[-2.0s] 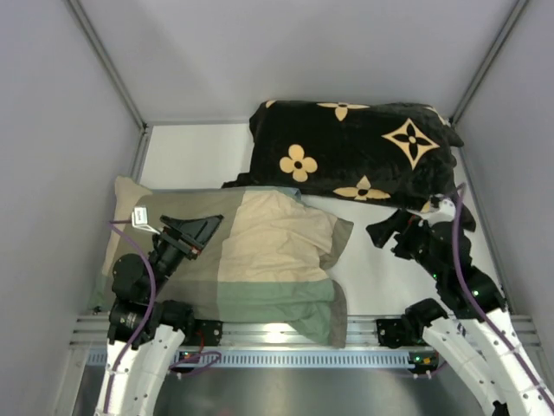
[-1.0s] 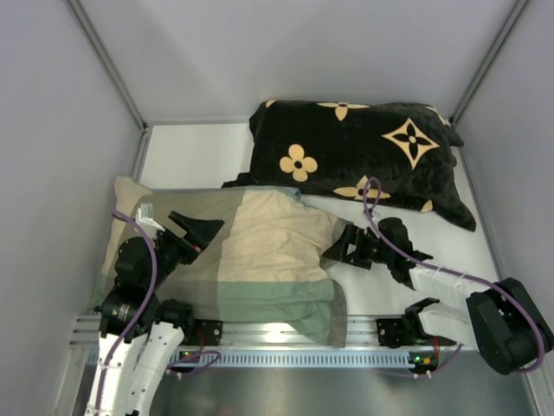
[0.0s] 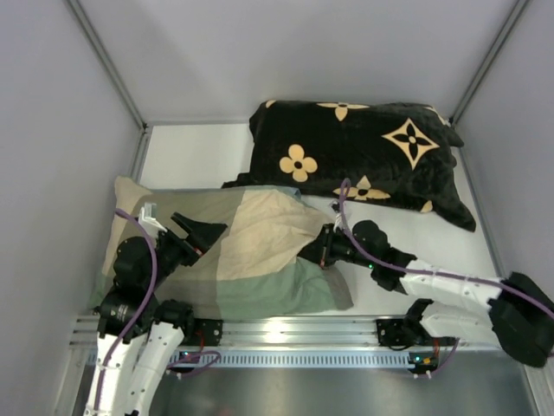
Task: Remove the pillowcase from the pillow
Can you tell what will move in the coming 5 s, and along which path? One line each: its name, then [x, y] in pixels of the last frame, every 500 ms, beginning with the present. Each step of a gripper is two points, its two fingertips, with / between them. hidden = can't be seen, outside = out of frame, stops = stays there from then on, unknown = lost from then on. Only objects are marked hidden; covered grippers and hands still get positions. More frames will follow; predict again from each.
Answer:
patchwork and blue pillowcase: [218, 252] [258, 238] [260, 249] [260, 249] [260, 249] [260, 249] [253, 248] [248, 252] [248, 167] [267, 242] [269, 263]
robot's left gripper: [211, 238]/[225, 224] [211, 237]/[225, 223] [205, 236]/[221, 221] [157, 233]/[183, 210] [129, 234]/[149, 210] [133, 235]/[151, 211] [153, 223]/[158, 215] [163, 211]/[163, 211] [169, 125]/[169, 125] [193, 185]/[193, 184] [200, 206]/[200, 206]
robot's right gripper: [297, 252]/[297, 252] [387, 177]/[387, 177] [367, 199]/[386, 198] [343, 238]/[361, 243] [329, 211]/[349, 218] [304, 188]/[325, 192] [290, 192]/[309, 194] [291, 209]/[292, 209] [306, 130]/[307, 130] [335, 181]/[336, 180] [327, 244]/[328, 244]

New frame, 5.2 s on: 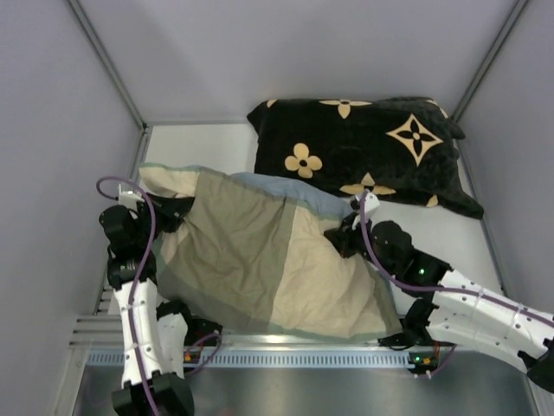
patchwork and blue pillowcase: [267, 258] [276, 171] [274, 197] [267, 263] [268, 255] [273, 258] [273, 258] [273, 259] [274, 259] [274, 258] [278, 226]
robot's left gripper: [196, 198]/[196, 198] [185, 116]/[185, 115] [206, 206]/[207, 206] [199, 204]/[199, 203] [190, 210]/[199, 199] [163, 212]/[183, 190] [172, 207]/[189, 185] [187, 191]/[203, 171] [197, 186]/[197, 186] [198, 181]/[198, 181] [199, 158]/[199, 158]
robot's right gripper: [325, 232]/[326, 231] [335, 118]/[336, 117] [324, 246]/[325, 245] [311, 238]/[338, 225] [340, 199]/[370, 202] [342, 215]/[369, 221] [347, 218]/[372, 227] [348, 216]/[373, 226] [351, 216]/[376, 228] [339, 216]/[357, 224] [342, 197]/[343, 197]

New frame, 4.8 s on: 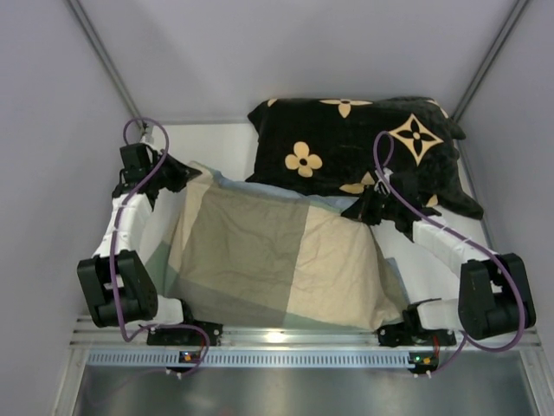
patchwork and blue pillowcase: [274, 257] [286, 162] [269, 207] [268, 233] [273, 238] stops
robot's left gripper: [200, 172]/[200, 172] [187, 96]/[187, 96] [200, 145]/[200, 145] [207, 213]/[212, 206] [171, 213]/[187, 195] [213, 221]/[229, 209] [276, 247]/[301, 249] [284, 255]/[312, 260] [278, 260]/[306, 265] [278, 262]/[306, 267] [300, 278]/[327, 289]
robot's right gripper: [343, 215]/[344, 215] [348, 106]/[349, 106] [335, 172]/[335, 171] [302, 285]/[302, 284] [304, 317]/[322, 304] [313, 289]/[335, 279] [343, 265]/[365, 263] [331, 274]/[358, 272] [320, 273]/[344, 268] [324, 273]/[334, 272] [357, 276]/[358, 276]

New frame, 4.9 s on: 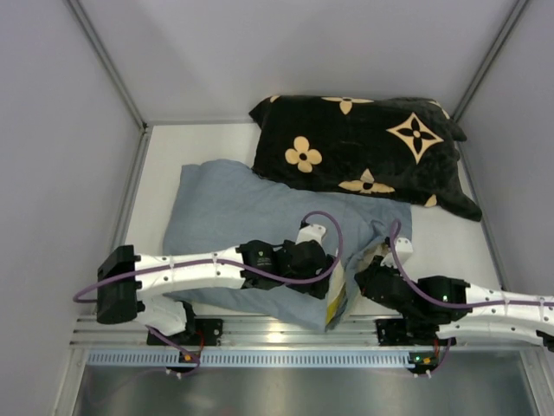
robot's left gripper: [299, 277]/[327, 288] [308, 279]/[330, 288] [295, 273]/[295, 273] [276, 266]/[306, 276] [301, 266]/[328, 278] [310, 263]/[338, 275] [313, 271]/[321, 274] [278, 264]/[278, 264] [272, 263]/[272, 263] [278, 262]/[278, 262] [277, 264]/[277, 264]
robot's right gripper: [356, 275]/[357, 275] [360, 278]/[360, 278] [360, 282]/[360, 282] [360, 286]/[361, 286] [359, 285]/[360, 285] [359, 285]/[360, 285] [359, 284]/[360, 284] [359, 285]/[360, 285] [325, 290]/[350, 286] [296, 310]/[318, 308] [295, 302]/[312, 303]

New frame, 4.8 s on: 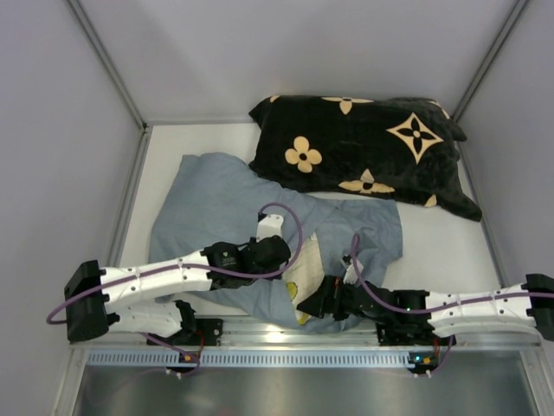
patchwork and blue pillowcase: [268, 244] [267, 245] [266, 245] [266, 245] [275, 242] [278, 243] [277, 248] [276, 253] [271, 250] [267, 248] [264, 248]
cream pillow with yellow band: [257, 244] [255, 244] [253, 244] [252, 244] [264, 238] [271, 239] [272, 244] [273, 249] [266, 244] [259, 239] [255, 237]
robot's left gripper: [277, 264]/[277, 264] [275, 266]/[275, 266] [275, 267]/[275, 267] [275, 268]/[275, 268] [281, 257]/[281, 257] [275, 261]/[275, 261] [261, 255]/[286, 257] [296, 254]/[326, 269] [290, 277]/[318, 300] [285, 272]/[317, 291] [295, 275]/[297, 276]
robot's right gripper: [298, 306]/[315, 306] [292, 298]/[310, 303] [295, 293]/[312, 301] [291, 291]/[292, 291] [310, 250]/[311, 249] [344, 245]/[345, 245] [348, 256]/[349, 255] [332, 276]/[332, 276] [316, 264]/[317, 264] [307, 255]/[307, 255] [305, 255]/[305, 255]

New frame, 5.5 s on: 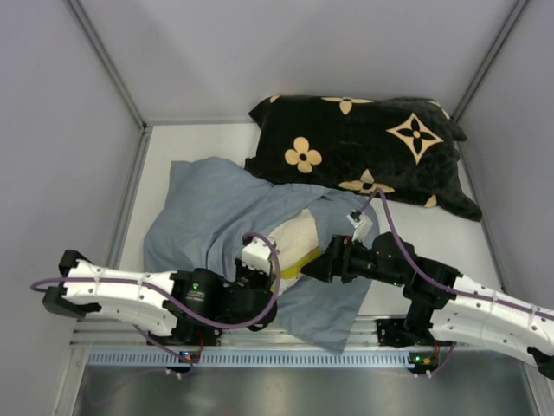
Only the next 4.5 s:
cream pillow with yellow band: [251, 236] [249, 237] [249, 237] [251, 237] [256, 235] [263, 237] [268, 239] [270, 240] [270, 241] [270, 245]
robot's left gripper: [271, 273]/[273, 274] [264, 278]/[266, 278] [266, 280]/[267, 281] [257, 278]/[259, 278] [250, 271]/[251, 271] [284, 280]/[285, 281] [306, 282]/[307, 282] [306, 282]/[308, 283] [305, 284]/[306, 285] [319, 289]/[320, 290]
robot's right gripper: [302, 269]/[317, 267] [315, 247]/[333, 245] [310, 238]/[325, 236] [344, 239]/[345, 239] [357, 233]/[361, 234] [341, 240]/[366, 244] [329, 263]/[341, 274] [328, 253]/[334, 268] [326, 246]/[331, 264] [321, 245]/[328, 261]

